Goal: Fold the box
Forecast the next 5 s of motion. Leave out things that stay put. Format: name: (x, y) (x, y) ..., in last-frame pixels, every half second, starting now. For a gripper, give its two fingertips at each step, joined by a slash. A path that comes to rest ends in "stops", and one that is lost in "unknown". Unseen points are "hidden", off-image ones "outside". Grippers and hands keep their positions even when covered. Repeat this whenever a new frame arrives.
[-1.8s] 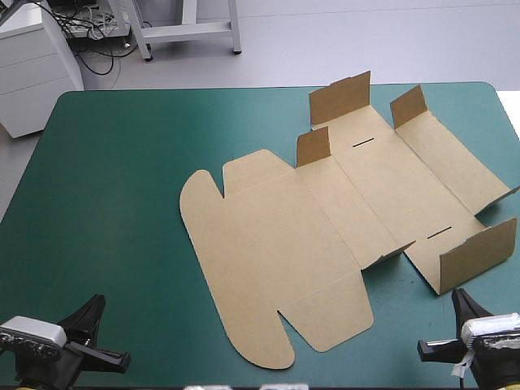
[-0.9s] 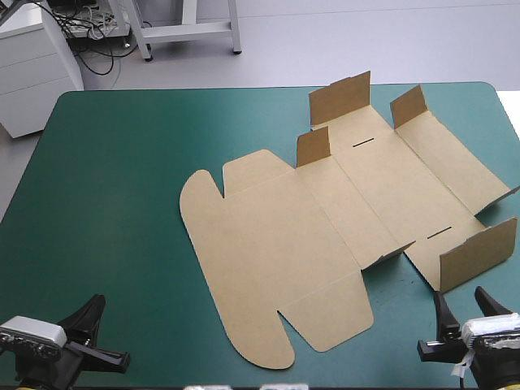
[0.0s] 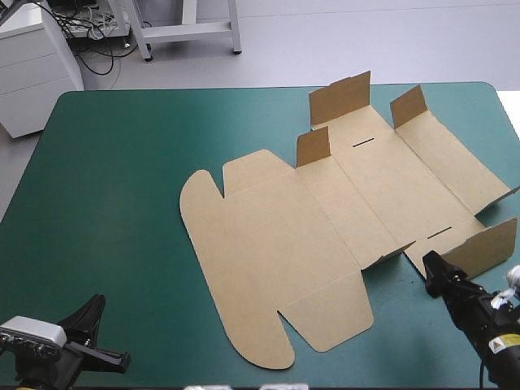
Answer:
brown cardboard box: (344, 219) (344, 219) (344, 218) (340, 213) (334, 209) (316, 218) (299, 227) (287, 241) (285, 252) (284, 255) (284, 256)
right gripper: (427, 254)/(445, 280) (406, 217)/(429, 259) (385, 226)/(405, 269) (385, 235)/(396, 258) (384, 241)/(387, 245) (380, 220)/(384, 223) (377, 199)/(381, 201) (341, 187)/(345, 185) (305, 177)/(307, 174) (293, 177)/(294, 173) (288, 179)/(291, 167)

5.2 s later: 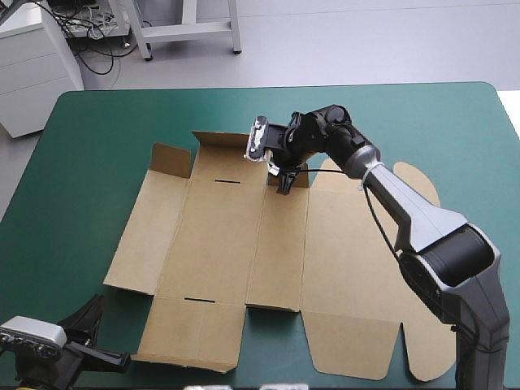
brown cardboard box: (284, 256) (284, 256) (284, 256) (284, 256) (284, 256) (284, 256) (284, 256) (284, 256) (285, 255) (270, 243) (252, 248)
left gripper: (97, 296)/(103, 297) (90, 295)/(97, 296) (77, 285)/(101, 288) (64, 276)/(106, 280) (71, 245)/(112, 240) (97, 247)/(118, 214) (104, 235)/(123, 228) (133, 255)/(150, 249) (148, 264)/(154, 261) (138, 244)/(142, 242) (159, 175)/(163, 179)
right gripper: (288, 180)/(292, 160) (295, 155)/(308, 135) (338, 181)/(362, 165) (381, 207)/(416, 196) (415, 252)/(458, 244) (435, 272)/(482, 267) (445, 286)/(494, 282) (449, 287)/(498, 284) (451, 288)/(499, 285) (451, 291)/(500, 288) (444, 297)/(492, 294)

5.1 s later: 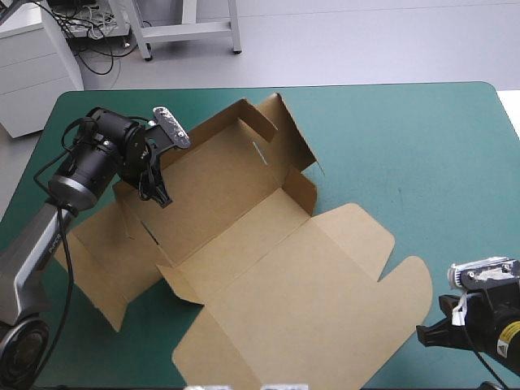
brown cardboard box: (250, 249) (255, 259) (271, 264) (283, 269) (291, 274) stops
left gripper: (162, 167)/(165, 172) (178, 159)/(180, 165) (206, 159)/(207, 166) (232, 166)/(232, 172) (246, 173)/(246, 179) (244, 176)/(244, 183) stops
right gripper: (443, 298)/(492, 294) (441, 299)/(490, 295) (441, 299)/(490, 295) (441, 299)/(490, 295) (440, 299)/(488, 296) (437, 300)/(480, 298) (429, 334)/(442, 336) (441, 274)/(447, 276) (427, 213)/(432, 214) (404, 156)/(410, 157) (397, 159)/(403, 159)

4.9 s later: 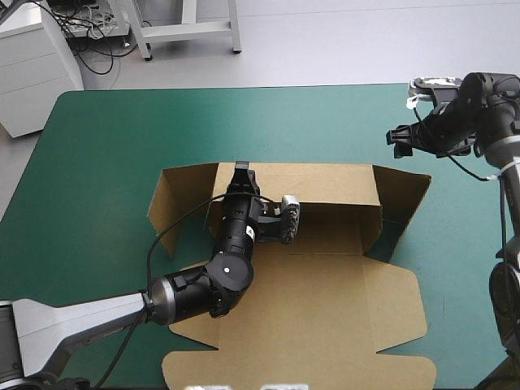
brown cardboard box: (291, 275) (289, 276) (288, 277) (279, 274) (273, 270) stops
left gripper: (243, 177)/(243, 184) (242, 178)/(242, 184) (243, 177)/(243, 184) (238, 171)/(238, 177) (232, 166)/(232, 173) stops
right gripper: (396, 156)/(401, 155) (405, 174)/(411, 175) (409, 184)/(415, 185) (409, 186)/(414, 187) (405, 187)/(410, 188) (388, 207)/(393, 209) (370, 230)/(373, 234) (361, 232)/(364, 237) (378, 220)/(381, 224) (409, 171)/(414, 173) (392, 150)/(398, 151)

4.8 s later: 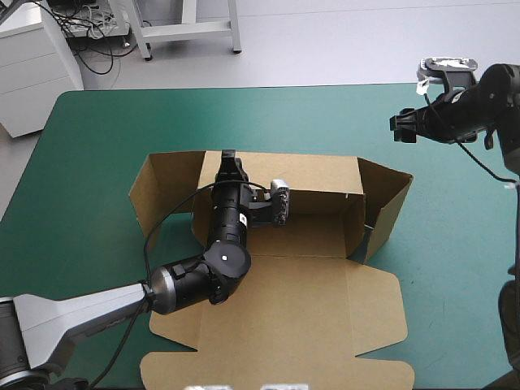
right gripper: (396, 140)/(401, 141) (389, 162)/(394, 162) (382, 190)/(387, 192) (376, 217)/(380, 222) (371, 230)/(374, 236) (367, 232)/(370, 238) (374, 225)/(378, 232) (384, 186)/(389, 190) (393, 146)/(400, 147) (388, 164)/(395, 166) (383, 183)/(389, 186)

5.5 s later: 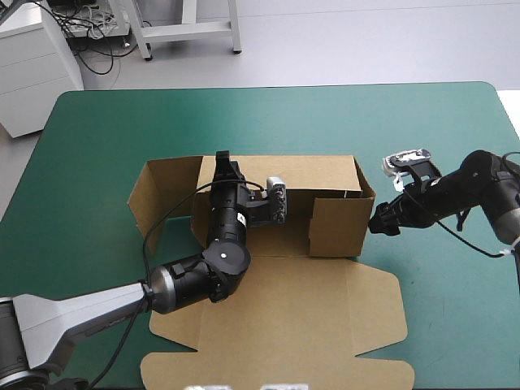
left gripper: (226, 167)/(226, 174) (226, 167)/(226, 173) (225, 166)/(225, 173) (225, 165)/(225, 172) (224, 164)/(224, 171) (227, 158)/(227, 177) (232, 149)/(231, 185) (232, 149)/(231, 185) (230, 156)/(230, 178) (227, 162)/(227, 173) (225, 165)/(225, 171)
right gripper: (369, 225)/(372, 231) (351, 227)/(354, 233) (333, 230)/(337, 236) (321, 228)/(326, 234) (330, 214)/(334, 219) (330, 214)/(334, 219) (329, 214)/(333, 219) (329, 214)/(333, 219) (329, 214)/(333, 219) (324, 215)/(328, 221) (320, 216)/(323, 223)

